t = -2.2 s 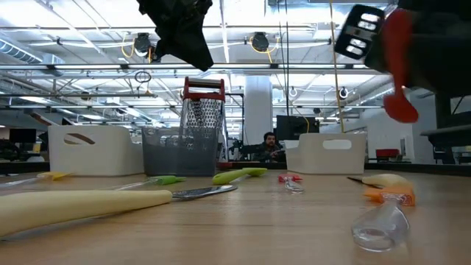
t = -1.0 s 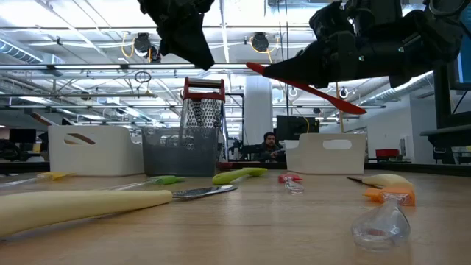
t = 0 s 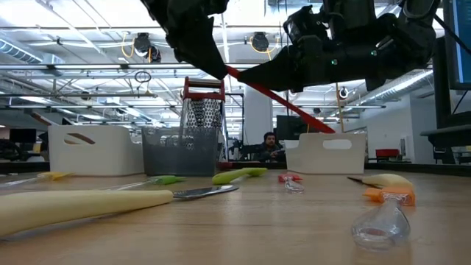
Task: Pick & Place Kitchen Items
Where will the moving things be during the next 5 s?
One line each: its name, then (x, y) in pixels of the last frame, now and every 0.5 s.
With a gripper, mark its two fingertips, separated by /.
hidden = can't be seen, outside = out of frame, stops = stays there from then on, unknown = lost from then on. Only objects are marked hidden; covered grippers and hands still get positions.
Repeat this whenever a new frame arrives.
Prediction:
red silicone spatula: (280, 99) (279, 100) (280, 105) (276, 99) (276, 102) (275, 104) (256, 106) (211, 86) (151, 82) (111, 100) (110, 123)
robot's left gripper: (224, 77)/(226, 74) (224, 77)/(225, 75) (225, 78)/(225, 75) (234, 74)/(234, 71) (236, 77)/(237, 75) (236, 77)/(236, 76) (216, 80)/(216, 79) (181, 52)/(182, 50) (114, 51)/(116, 51) (83, 73)/(86, 74) (100, 95)/(103, 95)
robot's right gripper: (237, 82)/(237, 83) (238, 86)/(237, 87) (238, 92)/(238, 93) (238, 87)/(238, 87) (237, 85)/(237, 85) (238, 89)/(238, 89) (239, 86)/(238, 86) (245, 63)/(241, 61) (247, 68)/(242, 65) stops

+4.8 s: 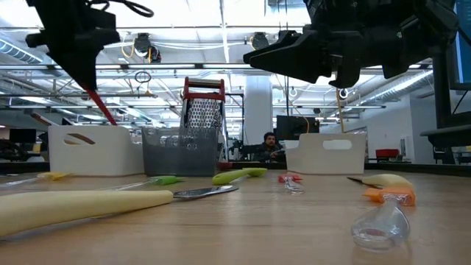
red silicone spatula: (107, 115) (114, 136) (103, 149) stops
lime green silicone spatula: (240, 174) (240, 174) (240, 174) (240, 174) (240, 174) (240, 174) (240, 174) (244, 174) (239, 176) (231, 169) (221, 158)
red brush with clear handle: (291, 183) (291, 183) (291, 183) (291, 183) (291, 183) (291, 183) (291, 183) (291, 183) (291, 183) (284, 181) (274, 183)
robot's left gripper: (89, 89)/(92, 90) (92, 109)/(97, 111) (93, 113)/(100, 115) (118, 100)/(123, 99) (157, 79)/(161, 75) (160, 78)/(164, 75) (160, 78)/(164, 74) (160, 78)/(164, 74) (160, 78)/(163, 73) (160, 77)/(163, 73) (178, 60)/(179, 55)
robot's right gripper: (247, 68)/(242, 65) (247, 68)/(242, 65) (248, 70)/(243, 67) (247, 76)/(242, 73) (248, 118)/(245, 114) (231, 160)/(221, 153) (244, 184)/(233, 177) (249, 184)/(244, 182) (246, 191)/(234, 184) (251, 193)/(248, 191) (216, 167)/(215, 166)

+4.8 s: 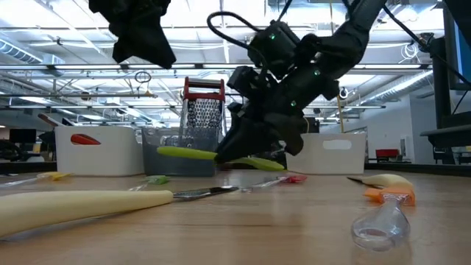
lime green silicone spatula: (221, 157) (220, 159) (235, 144) (241, 132) (238, 126) (232, 121) (227, 115) (203, 106) (167, 95) (131, 83) (127, 100)
robot's left gripper: (173, 66)/(175, 60) (188, 66)/(188, 62) (208, 103)/(209, 102) (212, 116)/(213, 115) (214, 120)/(214, 121) (214, 120)/(214, 121) (212, 118)/(212, 118) (190, 105)/(190, 104) (164, 103)/(165, 103) (120, 85)/(122, 84) (96, 102)/(99, 103)
robot's right gripper: (216, 165)/(214, 163) (214, 166)/(213, 163) (223, 141)/(223, 140) (233, 138)/(233, 137) (227, 130)/(227, 129) (224, 125)/(224, 124) (225, 126)/(224, 123) (218, 111)/(217, 106) (219, 113)/(217, 107) (223, 119)/(220, 113) (223, 121)/(220, 114)

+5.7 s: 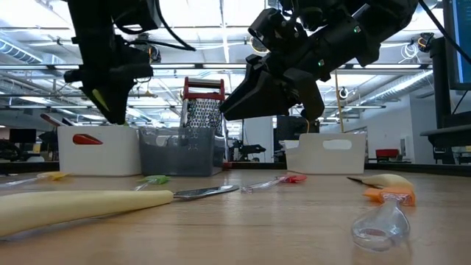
lime green silicone spatula: (122, 124) (110, 133) stops
cream-handled knife: (383, 182) (383, 182) (383, 182) (383, 182) (383, 182) (383, 182) (390, 182) (388, 183) (351, 163) (303, 116) (310, 128)
orange brush with clear handle: (384, 218) (384, 218) (384, 218) (384, 218) (384, 218) (384, 218) (382, 217) (392, 211) (410, 201) stops
robot's left gripper: (112, 123)/(119, 124) (106, 125)/(115, 126) (124, 108)/(133, 106) (163, 81)/(169, 74) (164, 84)/(171, 77) (164, 85)/(172, 79) (167, 92)/(174, 88) (166, 96)/(173, 95) (167, 97)/(171, 96) (168, 97)/(172, 96) (171, 95)/(175, 94)
robot's right gripper: (223, 121)/(221, 114) (223, 121)/(221, 114) (226, 117)/(219, 113) (241, 142)/(232, 135) (328, 162)/(310, 153) (387, 151)/(361, 149) (385, 166)/(353, 156) (389, 197)/(360, 185) (363, 241)/(349, 235) (273, 111)/(272, 107) (283, 74)/(288, 74)

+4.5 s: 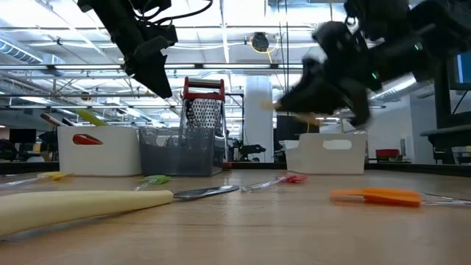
cream-handled knife: (303, 116) (310, 128) (316, 140) (320, 150) stops
robot's left gripper: (168, 97)/(172, 96) (171, 95)/(175, 94) (171, 95)/(174, 94) (170, 95)/(174, 94) (170, 95)/(174, 94) (158, 101)/(162, 100) (107, 119)/(112, 118) (68, 93)/(74, 83) (2, 102)/(12, 95) outside outside
robot's right gripper: (273, 111)/(272, 107) (283, 74)/(288, 74) (294, 122)/(299, 121) (294, 141)/(301, 139) (273, 106)/(281, 106) (260, 72)/(257, 78) (260, 69)/(256, 73) stops

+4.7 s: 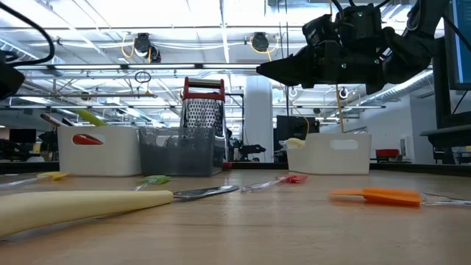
lime green silicone spatula: (110, 133) (110, 133) (110, 133) (111, 133) (111, 134) (111, 134) (118, 135) (130, 135) stops
cream-handled knife: hidden hidden hidden hidden hidden (70, 112) (105, 86) (163, 44) (195, 25) (221, 8) (220, 5)
robot's left gripper: outside outside outside outside outside outside (96, 102)/(93, 96) (164, 53)/(161, 51) (201, 7)/(200, 6) (223, 8)/(222, 8) (223, 5)/(222, 4)
robot's right gripper: (259, 72)/(256, 74) (259, 72)/(256, 74) (259, 72)/(257, 74) (259, 73)/(257, 75) (260, 75)/(257, 76) (259, 72)/(257, 72) (259, 71)/(257, 72) (259, 68)/(256, 72) (255, 27)/(251, 35) (215, 50)/(219, 54) (216, 32)/(221, 37)

